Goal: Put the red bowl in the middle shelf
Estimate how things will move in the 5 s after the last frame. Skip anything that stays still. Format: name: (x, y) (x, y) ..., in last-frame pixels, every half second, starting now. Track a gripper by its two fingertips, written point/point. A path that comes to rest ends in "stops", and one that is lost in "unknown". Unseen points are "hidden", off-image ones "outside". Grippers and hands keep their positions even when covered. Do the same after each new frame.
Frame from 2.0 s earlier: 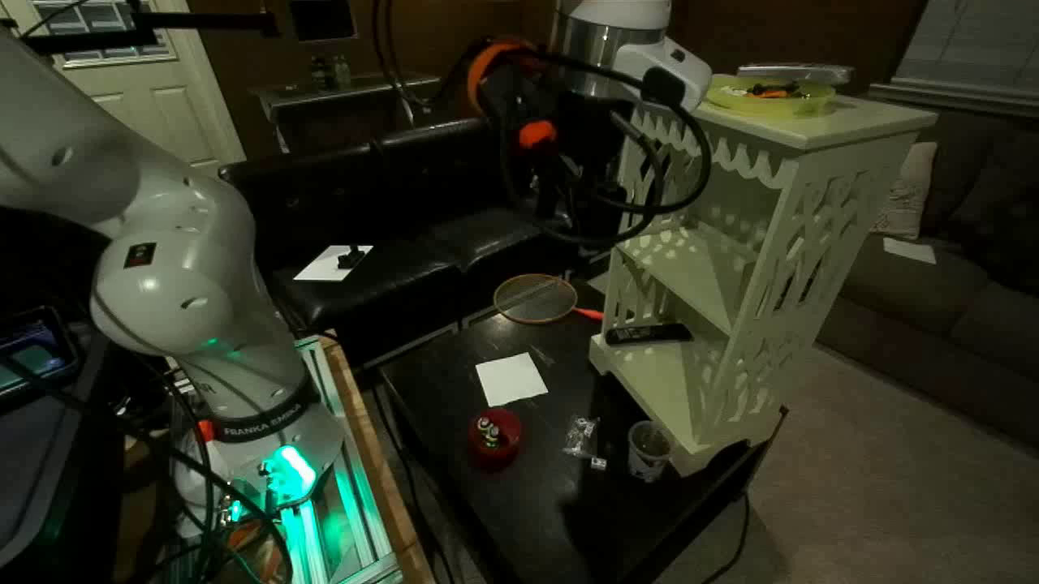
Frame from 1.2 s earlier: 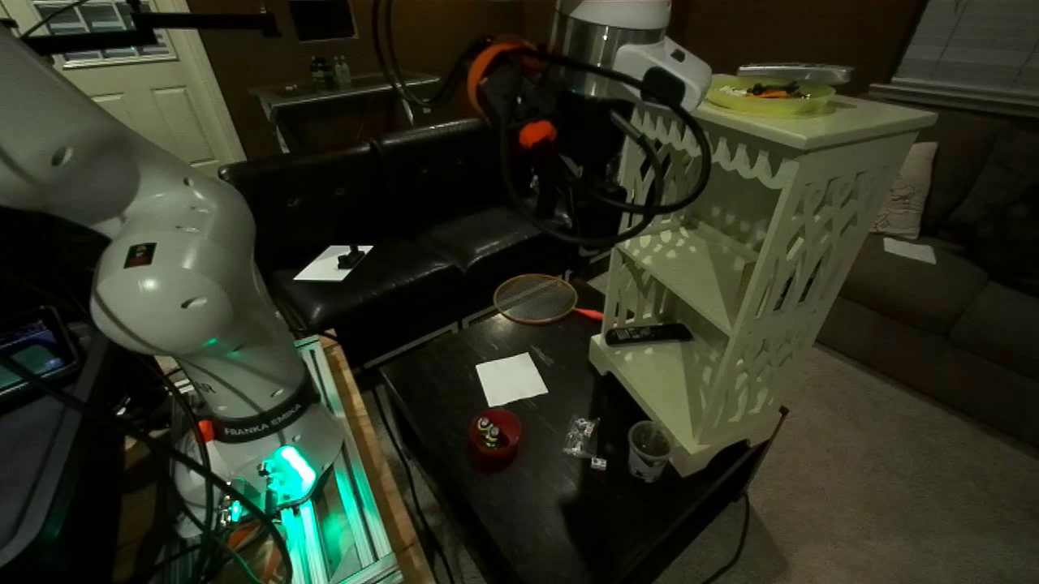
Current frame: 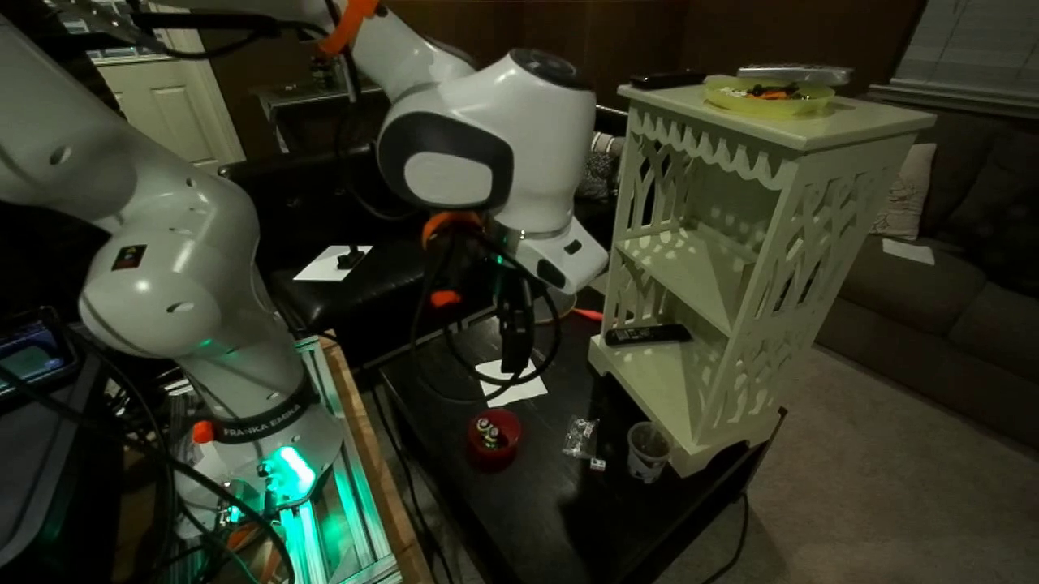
gripper: (514, 370)/(509, 320) (530, 368)/(524, 320) (530, 349)/(520, 309) (490, 363)/(475, 331) (490, 367)/(474, 336) (494, 397)/(472, 371) (515, 427)/(488, 409) (523, 419)/(496, 401) (539, 425)/(511, 407) (536, 439)/(506, 422) (526, 448)/(504, 437)

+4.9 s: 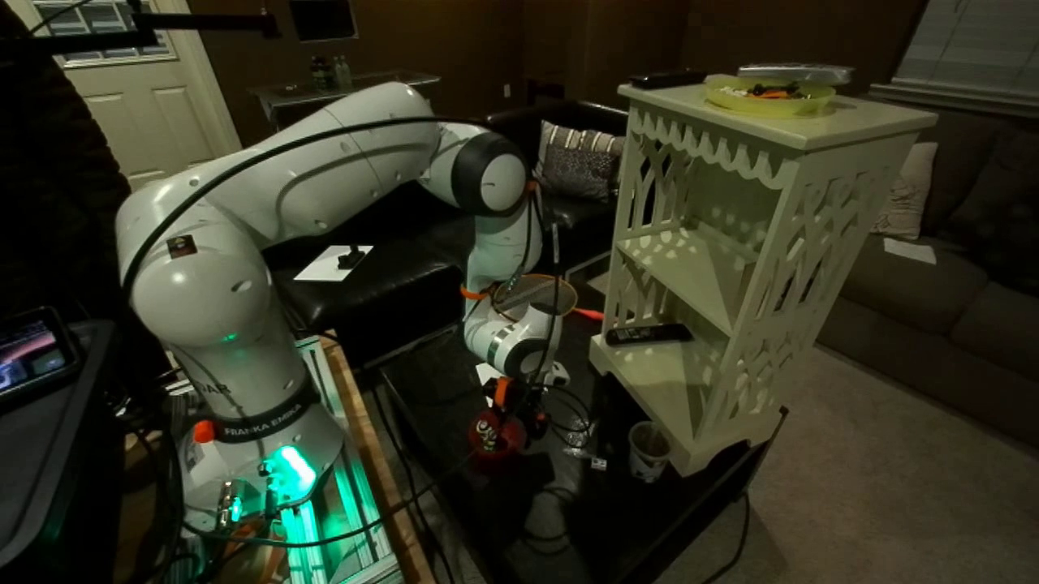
red bowl: (494, 438) (485, 433) (489, 427) (496, 417) (507, 411) (523, 406) (524, 379) (527, 361) (531, 346) (531, 305) (546, 283)
gripper: (529, 446)/(504, 432) (516, 441)/(507, 435) (510, 433)/(509, 432) (511, 435)/(510, 434) (512, 427)/(512, 426) (539, 410)/(539, 409) (544, 400)/(544, 399) (541, 391)/(541, 390) (546, 370)/(547, 368) (537, 326)/(538, 325) (545, 307)/(545, 306)

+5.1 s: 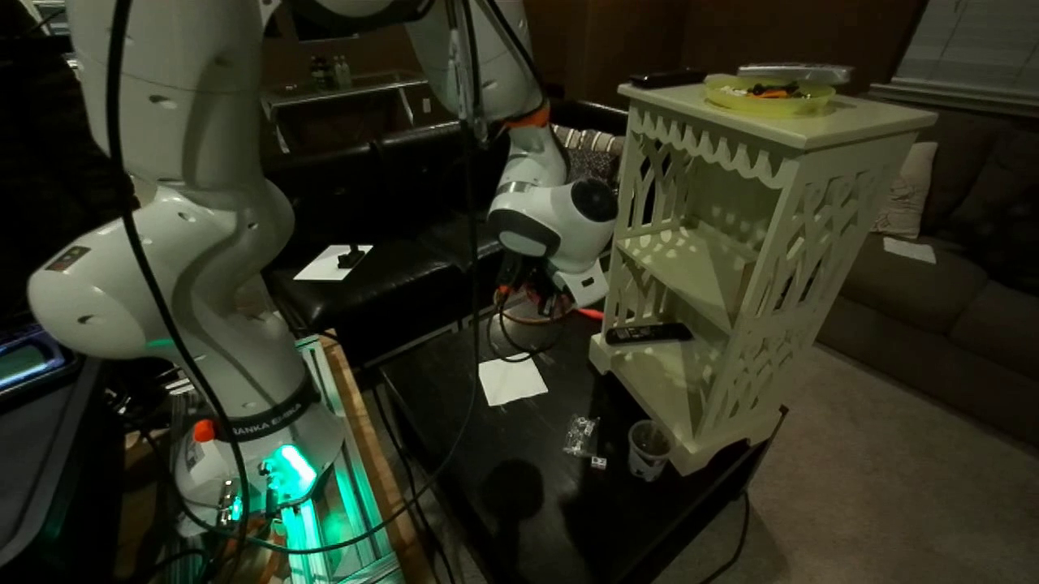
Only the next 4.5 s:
red bowl: (549, 281) (571, 250) (609, 232) (643, 229) (658, 227) (678, 233) (698, 241) (709, 254) (714, 260) (716, 261)
gripper: (545, 308)/(545, 306) (552, 283)/(552, 282) (604, 248)/(604, 247) (626, 250)/(627, 249) (632, 250)/(633, 249) (660, 252)/(661, 251) (681, 263)/(682, 262) (685, 273)/(693, 263) (681, 271)/(703, 243) (661, 276)/(684, 235)

